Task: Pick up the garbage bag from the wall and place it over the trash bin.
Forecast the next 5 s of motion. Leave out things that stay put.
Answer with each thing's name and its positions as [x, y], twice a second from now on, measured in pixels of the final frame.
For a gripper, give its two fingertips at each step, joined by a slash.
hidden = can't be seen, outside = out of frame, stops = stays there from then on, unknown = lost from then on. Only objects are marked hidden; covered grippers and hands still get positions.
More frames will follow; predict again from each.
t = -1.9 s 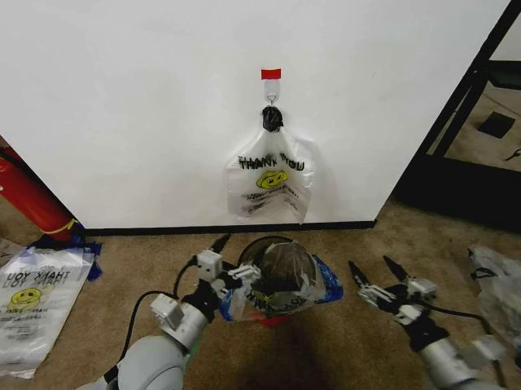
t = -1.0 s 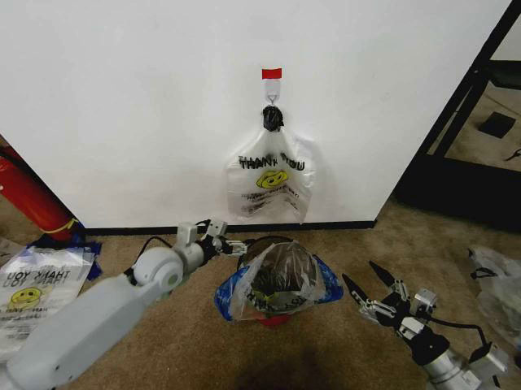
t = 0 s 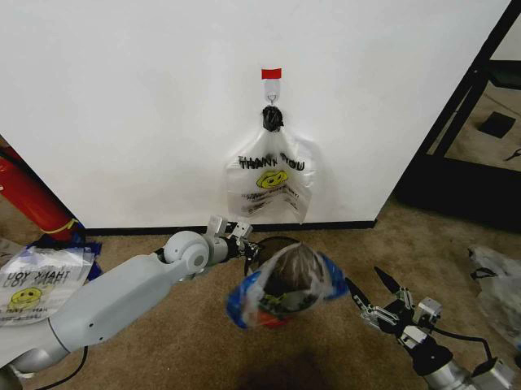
black mesh trash bin with red base: [280, 280] [266, 260] [251, 262] [249, 268] [253, 269] [254, 270] stops
clear smiley garbage bag with blue handles: [287, 286] [273, 263] [262, 262] [263, 267] [267, 268] stops
robot's left gripper: [262, 245]/[263, 246] [238, 230]/[239, 230] [215, 243]/[215, 242] [217, 264]/[217, 264] [220, 271]/[224, 269] [195, 258]/[213, 249] [206, 242]/[240, 241] [200, 236]/[236, 236] [200, 237]/[235, 235] [200, 237]/[234, 235] [201, 241]/[236, 238]
robot's right gripper: [373, 269]/[350, 280] [374, 270]/[351, 279] [377, 269]/[354, 277] [377, 276]/[352, 283] [376, 279]/[352, 284] [381, 268]/[352, 270] [388, 257]/[350, 256] [332, 248]/[303, 252] [303, 248]/[274, 251] [299, 257]/[275, 258] [292, 263]/[284, 263]

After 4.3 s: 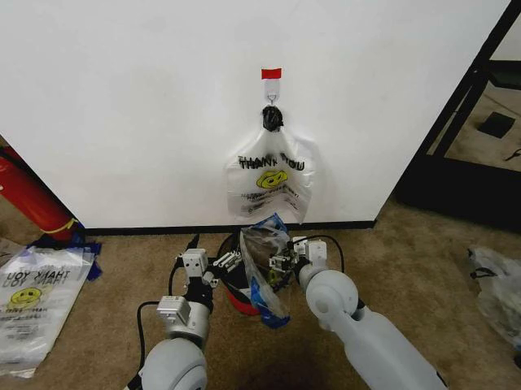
black mesh trash bin with red base: [254, 270] [255, 272] [256, 274] [270, 267] [284, 261] [285, 261] [283, 261] [279, 261] stops
clear smiley garbage bag with blue handles: [268, 269] [269, 270] [270, 271] [282, 266] [295, 262] [296, 261] [296, 260] [292, 260] [290, 260] [286, 261] [282, 262]
robot's left gripper: [200, 237]/[235, 235] [200, 239]/[235, 237] [203, 243]/[238, 240] [204, 244]/[239, 242] [221, 220]/[256, 222] [250, 228]/[285, 231] [251, 229]/[282, 232] [254, 233]/[271, 235] [260, 231]/[260, 231] [250, 226]/[250, 226] [240, 225]/[240, 225]
robot's right gripper: [301, 253]/[273, 255] [294, 262]/[279, 262] [290, 263]/[289, 263] [294, 254]/[293, 254] [321, 250]/[320, 250] [326, 246]/[326, 246] [322, 248]/[321, 248] [317, 246]/[317, 246] stops

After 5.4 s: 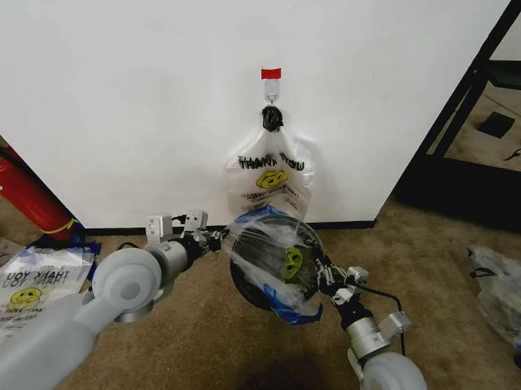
black mesh trash bin with red base: [277, 263] [286, 258] [299, 250] [304, 246] [303, 244] [302, 243] [301, 241] [302, 239] [305, 234] [301, 236] [299, 235]
clear smiley garbage bag with blue handles: [276, 262] [283, 261] [296, 254] [300, 249] [298, 248] [297, 247] [296, 247] [298, 246] [302, 244] [297, 244] [296, 242]
robot's left gripper: [227, 230]/[227, 230] [228, 242]/[229, 242] [211, 226]/[229, 225] [249, 260]/[283, 261] [272, 259]/[300, 261] [275, 263]/[295, 264] [283, 266]/[285, 266] [283, 267]/[283, 267] [276, 280]/[276, 280] [253, 264]/[253, 264] [256, 261]/[256, 261]
robot's right gripper: [316, 250]/[316, 250] [326, 242]/[326, 242] [333, 240]/[332, 240] [345, 238]/[344, 238] [344, 238]/[343, 238] [343, 236]/[342, 236] [342, 236]/[342, 236] [342, 236]/[342, 235] [348, 233]/[348, 232] [346, 238]/[346, 238] [344, 238]/[344, 238]

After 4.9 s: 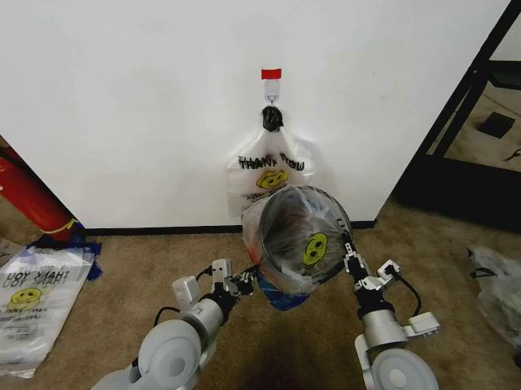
black mesh trash bin with red base: [299, 235] [300, 238] [311, 236] [303, 234] [297, 237] [294, 239] [292, 240] [289, 241] [286, 242] stops
clear smiley garbage bag with blue handles: [296, 243] [296, 240] [305, 239] [299, 238] [294, 239] [292, 241] [288, 242] [285, 243] [282, 245] stops
robot's left gripper: [257, 266]/[257, 266] [240, 260]/[250, 259] [224, 248]/[253, 247] [262, 244]/[279, 246] [291, 253]/[292, 253] [297, 241]/[297, 241] [304, 239]/[304, 239] [306, 244]/[306, 244] [299, 243]/[299, 243] [297, 244]/[297, 244] [291, 234]/[291, 234]
robot's right gripper: [345, 237]/[345, 237] [347, 238]/[347, 238] [356, 237]/[355, 236] [343, 231]/[343, 231] [337, 232]/[336, 232] [336, 232]/[335, 232] [333, 232]/[333, 232] [331, 232]/[330, 232] [328, 234]/[327, 234] [324, 236]/[324, 236] [330, 232]/[330, 232]

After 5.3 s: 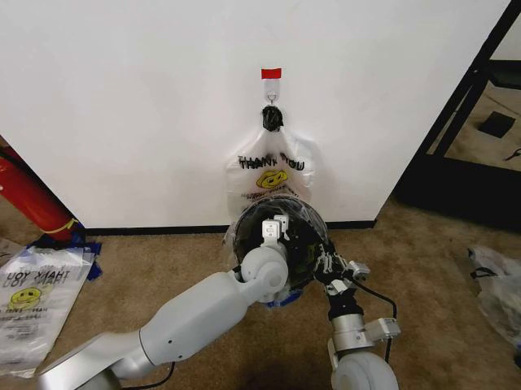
black mesh trash bin with red base: [280, 243] [280, 244] [281, 245] [273, 253] [271, 252] [270, 250] [267, 252] [272, 249] [284, 243] [295, 239] [297, 238]
clear smiley garbage bag with blue handles: [276, 248] [277, 248] [277, 249] [271, 257] [269, 255] [268, 254] [266, 256] [271, 253] [282, 247] [292, 244] [293, 244]
robot's left gripper: [290, 230]/[290, 230] [288, 234]/[288, 234] [284, 247]/[284, 247] [297, 262]/[297, 262] [282, 253]/[282, 253] [291, 236]/[291, 236] [299, 242]/[299, 242] [282, 240]/[282, 240] [283, 234]/[283, 234] [242, 206]/[252, 204] [245, 224]/[255, 222]
robot's right gripper: [323, 235]/[322, 235] [321, 236]/[321, 236] [321, 235]/[320, 235] [312, 239]/[311, 239] [313, 238]/[313, 238] [310, 240]/[310, 240] [308, 240]/[307, 240] [312, 239]/[311, 239] [322, 235]/[322, 235] [338, 238]/[338, 238] [338, 240]/[338, 240]

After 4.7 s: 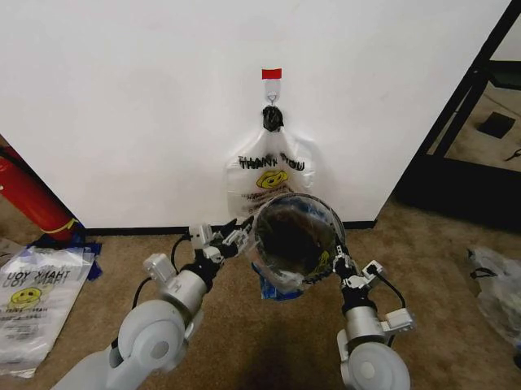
black mesh trash bin with red base: [297, 239] [296, 238] [296, 237] [296, 237] [297, 238] [288, 251] [274, 267] [269, 273] stops
clear smiley garbage bag with blue handles: [294, 245] [293, 244] [294, 244] [294, 243] [293, 244] [284, 254] [272, 269] [268, 275] stops
robot's left gripper: [236, 221]/[251, 219] [249, 227]/[253, 226] [248, 227]/[248, 227] [248, 228]/[253, 227] [224, 232]/[246, 231] [157, 209]/[191, 206] [156, 214]/[191, 211] [162, 215]/[196, 213] [168, 218]/[202, 216] [207, 242]/[241, 250] [223, 254]/[252, 269]
robot's right gripper: [339, 240]/[339, 239] [337, 239]/[337, 239] [336, 240]/[336, 239] [337, 241]/[337, 240] [337, 239]/[337, 239] [325, 251]/[325, 250] [308, 259]/[306, 256] [312, 269]/[299, 258] [321, 271]/[301, 258] [326, 273]/[306, 259] [330, 271]/[310, 257]

